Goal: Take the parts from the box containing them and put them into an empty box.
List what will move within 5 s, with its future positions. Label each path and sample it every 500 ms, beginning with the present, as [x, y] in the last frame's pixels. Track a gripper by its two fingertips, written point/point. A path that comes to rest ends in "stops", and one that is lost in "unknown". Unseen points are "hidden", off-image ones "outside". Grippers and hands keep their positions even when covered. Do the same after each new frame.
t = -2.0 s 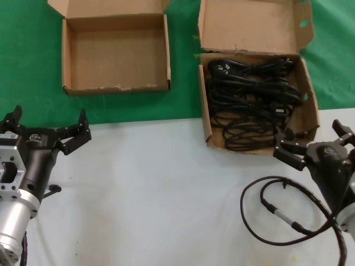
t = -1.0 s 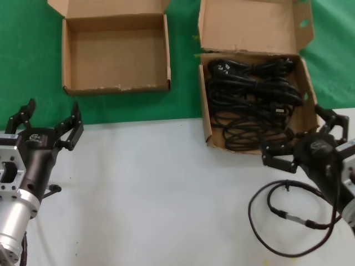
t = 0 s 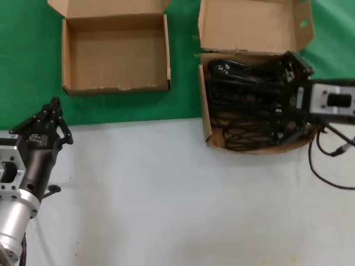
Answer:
bundled black power cord: [255, 84] [255, 84] [255, 84] [255, 84] [255, 84] [257, 76] [232, 56] [189, 27] [138, 20] [120, 29] [120, 41]
robot's right gripper: [259, 127]/[265, 67] [265, 120]/[259, 62] [262, 109]/[254, 58] [258, 102]/[252, 68] [256, 95]/[254, 77] [258, 84]/[258, 76] [252, 52]/[252, 43] [200, 27]/[199, 17] [145, 25]/[144, 15] [121, 21]/[119, 10] [126, 18]/outside

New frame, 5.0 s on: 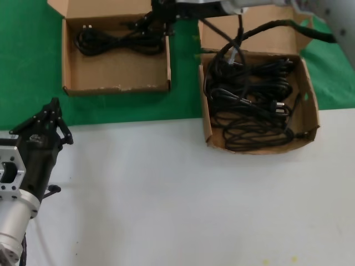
robot's left gripper: [53, 98]/[57, 99] [53, 98]/[57, 99] [53, 98]/[57, 99] [51, 99]/[59, 99] [41, 101]/[66, 102] [29, 105]/[73, 106] [19, 109]/[78, 111] [16, 111]/[79, 113] stops
robot's right gripper: [126, 18]/outside outside outside outside [224, 20]/outside [237, 53]/[293, 25] [251, 83]/[307, 64] [267, 111]/[323, 99] [276, 125]/[333, 117] stops

